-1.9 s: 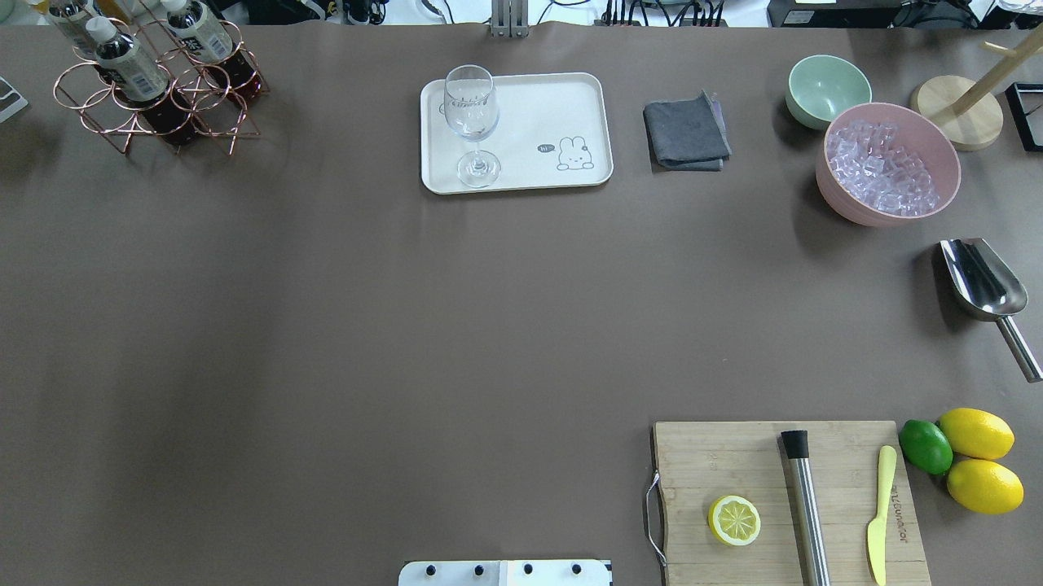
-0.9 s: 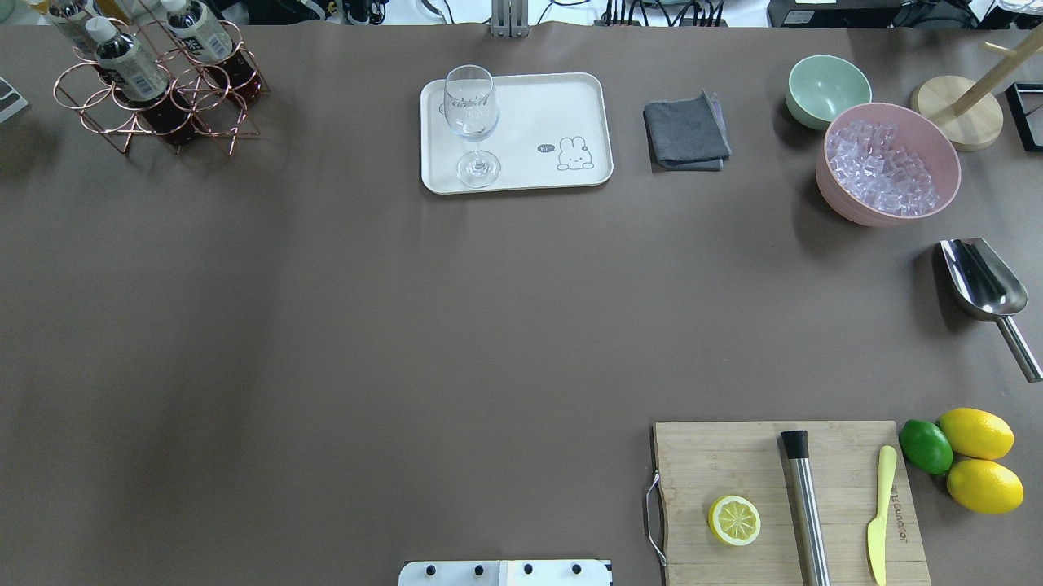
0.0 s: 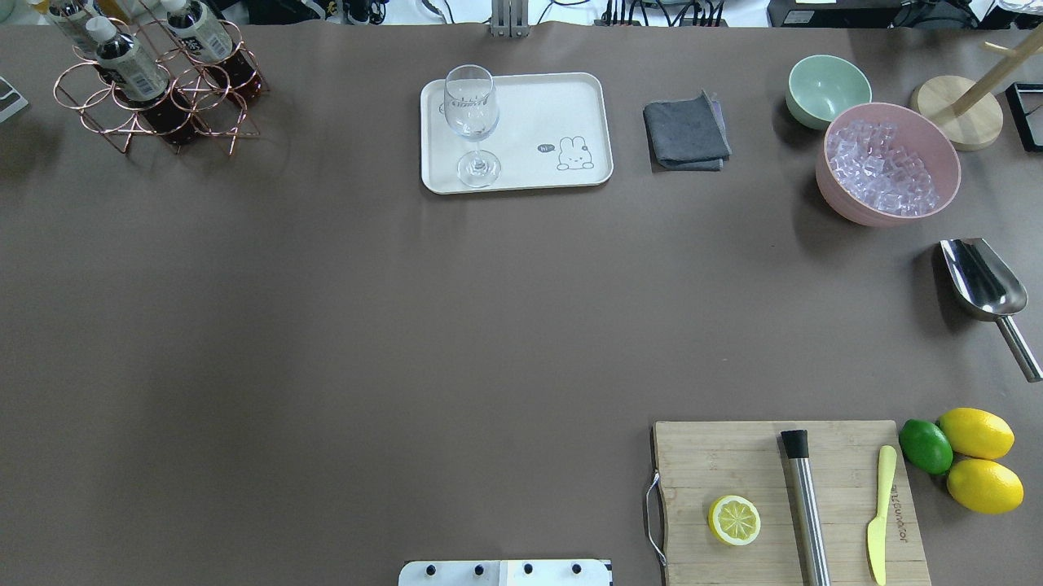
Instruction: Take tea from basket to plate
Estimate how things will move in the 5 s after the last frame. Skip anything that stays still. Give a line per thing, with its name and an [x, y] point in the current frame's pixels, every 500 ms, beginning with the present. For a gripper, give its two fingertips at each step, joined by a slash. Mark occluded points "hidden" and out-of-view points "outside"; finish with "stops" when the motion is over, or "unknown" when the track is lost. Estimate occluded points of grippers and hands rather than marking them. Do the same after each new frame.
copper wire basket: [150, 77] [150, 77] [150, 77] [150, 77] [150, 77] [150, 77] [150, 77] [150, 77] [150, 77] [127, 68] [150, 64]
tea bottle with white cap: [214, 47] [214, 47] [214, 47] [214, 47] [214, 47] [214, 47] [214, 47] [213, 47] [212, 46] [203, 38] [234, 25]
tea bottle with white cap: [143, 85] [143, 85] [143, 85] [143, 85] [143, 85] [143, 85] [143, 85] [143, 85] [143, 85] [114, 68] [138, 64]
tea bottle with white cap: [91, 37] [91, 37] [91, 37] [91, 37] [91, 37] [91, 37] [91, 37] [91, 37] [93, 37] [85, 22] [109, 15]
robot's right gripper: outside outside outside outside outside outside outside [1036, 184]/outside [1029, 185]/outside [1021, 184]/outside [1017, 184]/outside

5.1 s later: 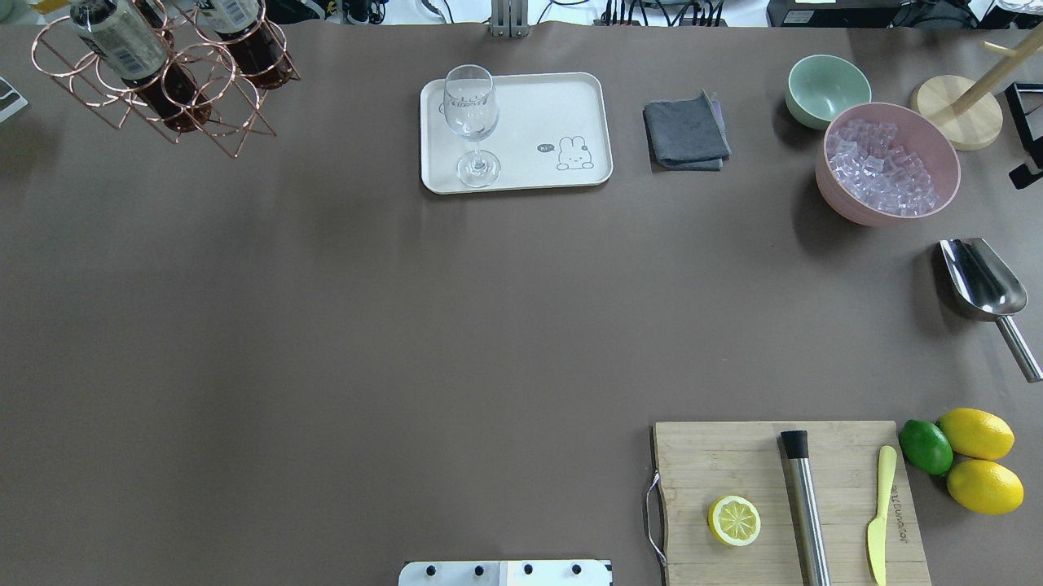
copper wire basket: [155, 63] [209, 165] [257, 212] [344, 277] [377, 308] [368, 312] [426, 319] [409, 352] [428, 354] [450, 349] [494, 329]
tea bottle with white cap: [241, 23] [297, 115] [337, 156] [422, 222] [454, 257] [448, 266] [498, 266] [487, 303] [505, 305] [524, 300] [564, 278]
tea bottle with white cap: [143, 63] [202, 180] [247, 233] [335, 300] [369, 334] [367, 338] [422, 343] [408, 376] [427, 378] [448, 374] [492, 355]
tea bottle with white cap: [114, 13] [137, 106] [172, 153] [261, 223] [297, 261] [288, 269] [346, 283] [328, 308] [348, 312] [370, 310] [416, 298]
robot's left gripper: outside [56, 46]/[68, 24] [129, 135]/[142, 112] [233, 206]/[244, 183] [300, 230]/[308, 208] [343, 237]/[349, 215] [383, 263]/[389, 241] [397, 273]/[402, 251] [425, 275]/[429, 253] [443, 268]/[447, 246] [493, 274]/[496, 252]

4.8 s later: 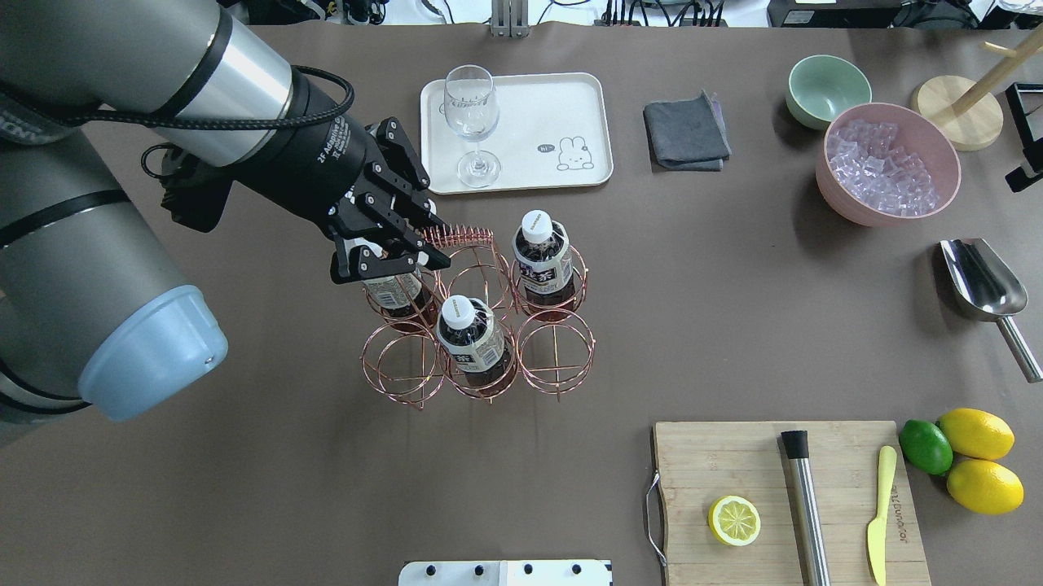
copper wire basket: [476, 321] [532, 348] [522, 362] [548, 366] [516, 365] [534, 365] stops
tea bottle with white cap: [546, 267] [600, 302] [594, 319] [616, 321] [589, 324] [602, 321] stops
tea bottle with white cap: [474, 345] [529, 375] [520, 383] [545, 390] [514, 386] [530, 387] stops
tea bottle with white cap: [398, 288] [454, 320] [444, 320] [471, 327] [441, 321] [458, 324] stops
robot's left gripper: [474, 262]/[478, 241] [513, 294]/[517, 273] [532, 311]/[536, 289] [529, 316]/[533, 295] stops
robot's right gripper: [1006, 186]/outside [991, 182]/outside [949, 177]/[1015, 172] [935, 178]/[1001, 172] [933, 181]/[998, 175] [930, 184]/[994, 177] [916, 187]/[979, 177] [842, 192]/[907, 189] [740, 211]/[807, 221] [661, 234]/[730, 255] [611, 245]/[684, 268]

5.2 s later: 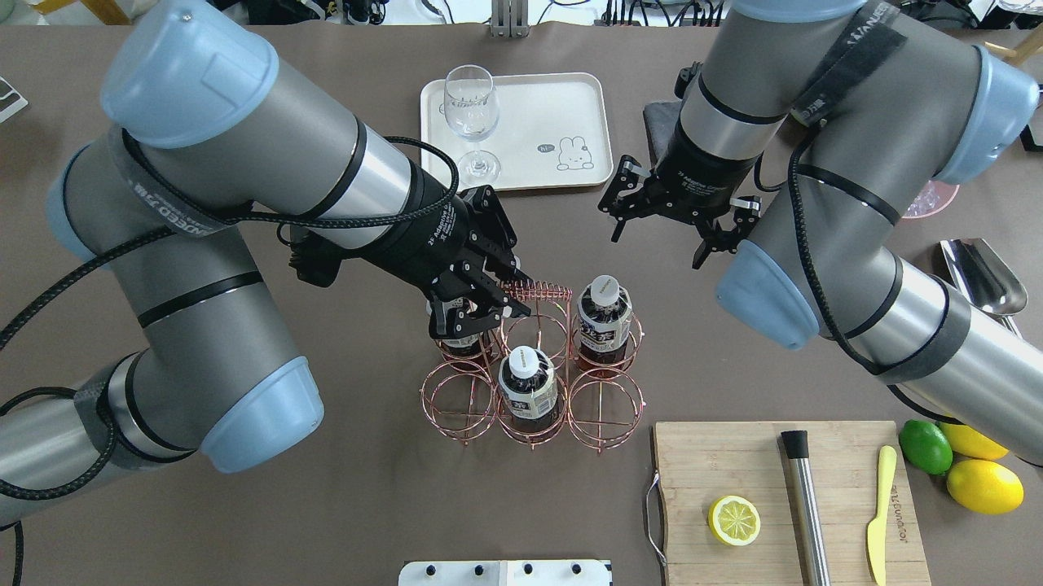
copper wire basket: [533, 366] [533, 366] [533, 368] [533, 368] [531, 368] [530, 368] [533, 366] [536, 363] [536, 363] [536, 354] [533, 337]
tea bottle with white cap: [603, 324] [603, 327] [604, 329] [606, 329] [609, 331] [610, 332] [606, 319] [602, 306] [622, 261] [604, 200] [577, 152]
tea bottle with white cap: [528, 389] [528, 392] [528, 392] [528, 392] [526, 393] [525, 393] [528, 391] [531, 388] [531, 387] [531, 379] [530, 362]
tea bottle with white cap: [460, 324] [460, 324] [460, 324] [460, 324] [459, 324] [458, 324] [458, 323] [458, 322] [458, 322] [459, 319] [455, 303]
robot's left gripper: [524, 316]/[528, 295] [523, 317]/[528, 295] [523, 316]/[527, 295] [523, 316]/[527, 295] [523, 316]/[527, 295] [523, 316]/[527, 295] [523, 314]/[527, 293] [523, 314]/[527, 293] [522, 311]/[526, 290] [519, 298]/[523, 277] [515, 281]/[520, 259]
robot's right gripper: [596, 257]/[670, 278] [585, 277]/[656, 295] [591, 291]/[638, 303] [587, 299]/[631, 310] [595, 304]/[622, 310] [602, 309]/[631, 316] [586, 298]/[619, 305] [592, 269]/[625, 275] [615, 226]/[648, 231] [587, 162]/[616, 166] [566, 119]/[591, 123]

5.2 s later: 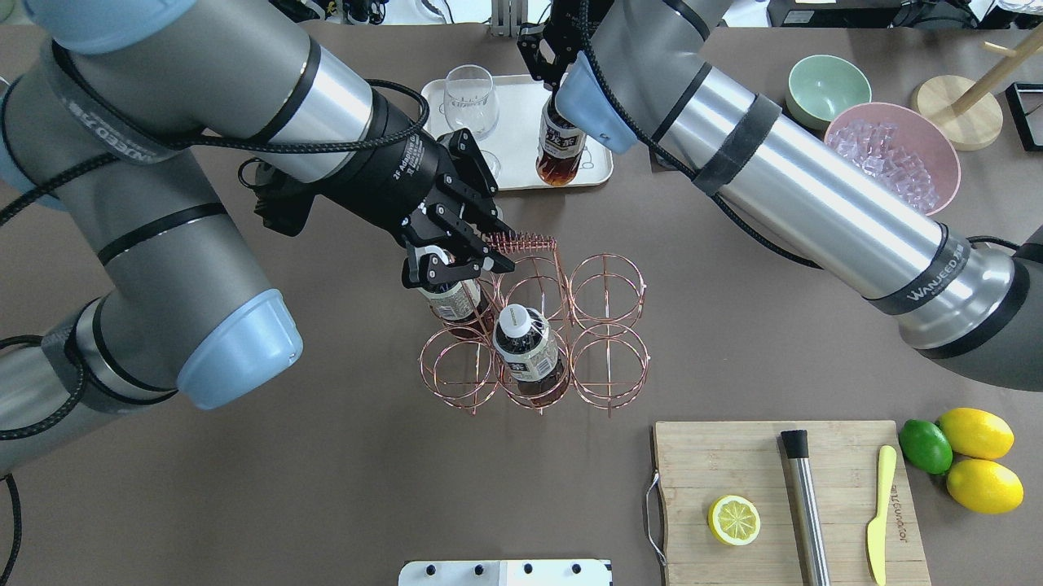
copper wire basket: [531, 327] [513, 298] [448, 267] [297, 228] [212, 208] [171, 153] [139, 105] [125, 84] [121, 87] stops
tea bottle with white cap: [564, 130] [576, 114] [583, 105] stops
tea bottle with white cap: [530, 353] [507, 325] [447, 295] [285, 250] [190, 224] [148, 162] [116, 110] [104, 91] [100, 92] [93, 94] [92, 95]
tea bottle with white cap: [453, 295] [431, 268] [367, 236] [217, 185] [132, 154] [98, 91] [72, 48] [61, 36] [56, 39] [54, 46] [54, 48]
robot's left gripper: [507, 269]/[511, 248] [440, 220]/[446, 198] [312, 162]/[319, 140] [167, 132]/[175, 110] [55, 69]/[66, 49] [13, 4]/outside outside outside stops
robot's right gripper: [559, 104]/[583, 107] [580, 84]/[603, 86] [580, 79]/[602, 81] [575, 76]/[598, 77] [569, 74]/[604, 76] [565, 74]/[607, 75] [566, 79]/[610, 80] [646, 117]/[695, 114] [827, 180]/[880, 171] [977, 206]/[1037, 191] outside

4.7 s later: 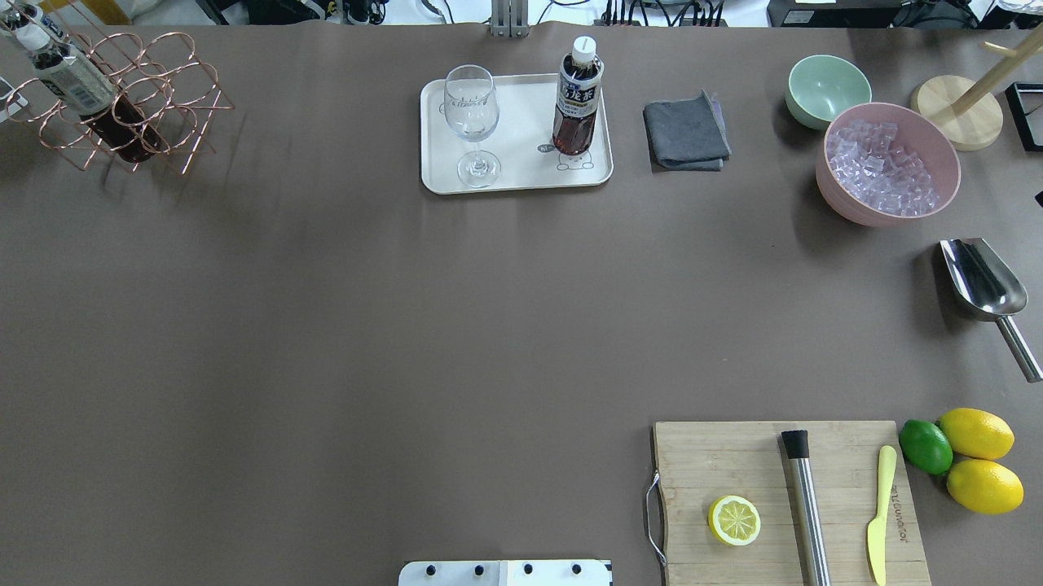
robot's right gripper: [1036, 206]/outside outside outside outside outside stops

